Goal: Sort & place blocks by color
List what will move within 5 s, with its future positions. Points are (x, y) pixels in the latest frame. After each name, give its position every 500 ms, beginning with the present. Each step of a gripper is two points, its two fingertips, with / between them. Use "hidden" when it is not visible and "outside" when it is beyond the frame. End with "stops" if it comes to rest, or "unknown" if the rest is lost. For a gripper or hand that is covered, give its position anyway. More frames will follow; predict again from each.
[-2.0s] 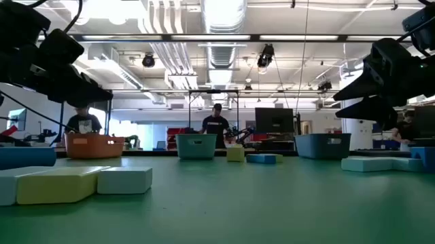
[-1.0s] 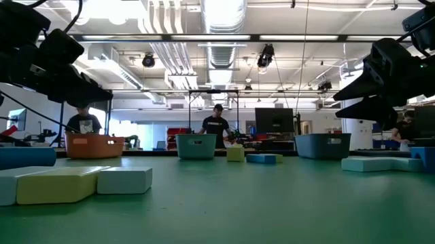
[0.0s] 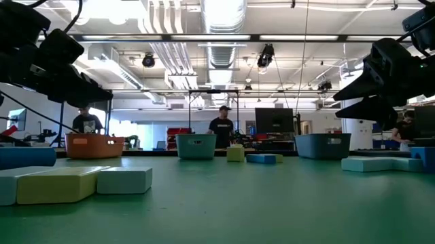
robot's left gripper: (108, 105)/(108, 105) (109, 104)/(109, 104) (121, 30)/(121, 30) outside outside outside (126, 1)/(126, 1) outside outside outside outside
robot's right gripper: (336, 113)/(339, 125) (331, 109)/(336, 119) (330, 106)/(335, 117) (322, 76)/(325, 91) (314, 33)/(316, 47) (286, 21)/(293, 31) (267, 27)/(275, 32) (254, 58)/(254, 61) (237, 106)/(242, 106) (230, 146)/(239, 142) (232, 152)/(238, 150)

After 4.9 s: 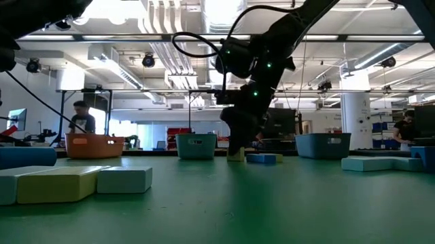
small yellow block: (235, 155) (235, 155) (254, 126) (305, 122) hidden hidden hidden hidden hidden hidden hidden
robot's left gripper: outside outside outside outside outside outside outside (154, 47)/(154, 47) (139, 93)/(139, 93) (47, 119)/(47, 119) (26, 137)/(38, 138)
robot's right gripper: (231, 153)/(238, 149) (232, 152)/(236, 150) (255, 117)/(261, 117) (305, 116)/(312, 116) (310, 136)/(318, 136) (304, 135)/(317, 135) (291, 103)/(300, 104) (263, 62)/(268, 65) (259, 58)/(264, 60) (257, 55)/(262, 56) (257, 56)/(262, 57)

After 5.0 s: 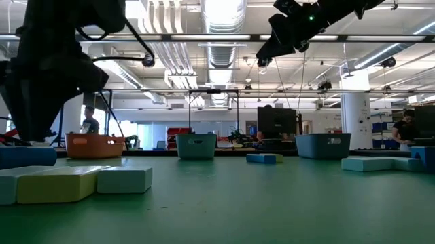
blue cylinder block: (26, 158) (27, 158) (28, 158) (68, 139) (138, 109) (200, 94) (198, 108) (198, 118) (197, 127) (197, 134) hidden
robot's left gripper: (26, 137)/(38, 138) (33, 143)/(45, 145) (35, 159)/(44, 163) (60, 146)/(66, 146) (152, 107)/(156, 106) (207, 89)/(211, 89) (192, 107)/(196, 106) (195, 118)/(201, 117) (197, 126)/(203, 125) (195, 127)/(203, 126) (196, 117)/(204, 115)
robot's right gripper: (257, 56)/(262, 57) (258, 57)/(262, 57) (258, 58)/(263, 59) (258, 59)/(263, 59) (265, 64)/(268, 63) (280, 61)/(282, 60) (284, 55)/(286, 56) stops

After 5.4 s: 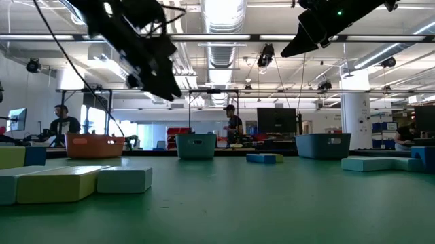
long yellow block: (10, 158) (10, 158) (10, 158) (10, 158) (10, 158) (12, 158) (16, 156) (122, 69) (196, 20) (214, 9) (218, 11)
robot's left gripper: (170, 98)/(177, 94) (73, 118)/(81, 114) outside/(9, 120) outside/(2, 131) outside/(4, 142) outside outside/(2, 159) (123, 73)/(126, 68) (208, 16)/(210, 11) (215, 5)/outside (220, 9)/(222, 3)
robot's right gripper: (282, 55)/(284, 55) (282, 55)/(284, 56) (282, 57)/(285, 58) (282, 58)/(285, 58) (282, 57)/(285, 58) (283, 58)/(285, 58) (283, 61)/(285, 62) (272, 57)/(273, 60) (256, 24)/(253, 34) (226, 15)/(224, 30) (218, 18)/(217, 28)

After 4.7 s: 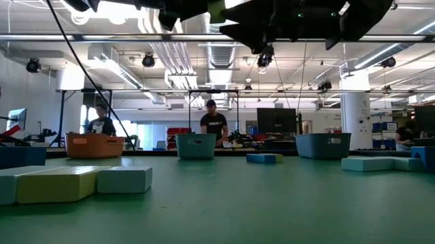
long yellow block: (216, 7) (219, 13) (220, 18) (260, 89) (304, 117) (320, 135) (315, 138) hidden hidden hidden hidden
robot's left gripper: (217, 5)/outside (220, 11)/(223, 5) (218, 14)/(223, 4) (192, 27)/(199, 19) (187, 24)/(194, 18) (184, 20)/(191, 15) (184, 20)/(191, 16) (184, 20)/(191, 16) (182, 36)/(189, 32) (185, 44)/(191, 40) (185, 43)/(191, 40)
robot's right gripper: (220, 16)/(219, 29) (218, 18)/(218, 26) (220, 26)/(219, 31) (268, 97)/(270, 96) (323, 117)/(326, 115) (329, 133)/(328, 131) (322, 137)/(321, 135) (320, 130)/(319, 126) (301, 100)/(305, 102) (329, 85)/(324, 91) (387, 122)/(361, 124)

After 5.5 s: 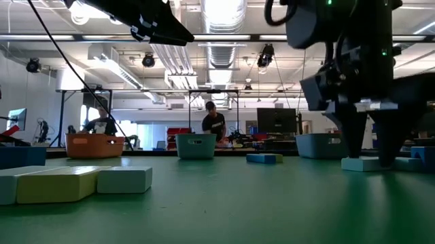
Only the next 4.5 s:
flat light teal block: (367, 164) (345, 151) (282, 108) (239, 54) (227, 37) (227, 37) (208, 48) (161, 74) (112, 106) hidden
robot's left gripper: (185, 43)/(191, 40) (185, 43)/(191, 39) (195, 27)/(196, 16) (205, 16)/(208, 2) (223, 25)/(230, 14) (231, 30)/(234, 25) (226, 33)/(230, 29) (158, 73)/(164, 73) (115, 105)/(121, 107) (93, 135)/(100, 137)
robot's right gripper: (385, 168)/(357, 161) (376, 172)/(362, 168) (257, 102)/(254, 102) (224, 41)/(224, 45) (224, 38)/(224, 42) (224, 39)/(224, 42) (225, 37)/(226, 44) (246, 41)/(251, 46) (247, 50)/(252, 54) (249, 56)/(253, 59)

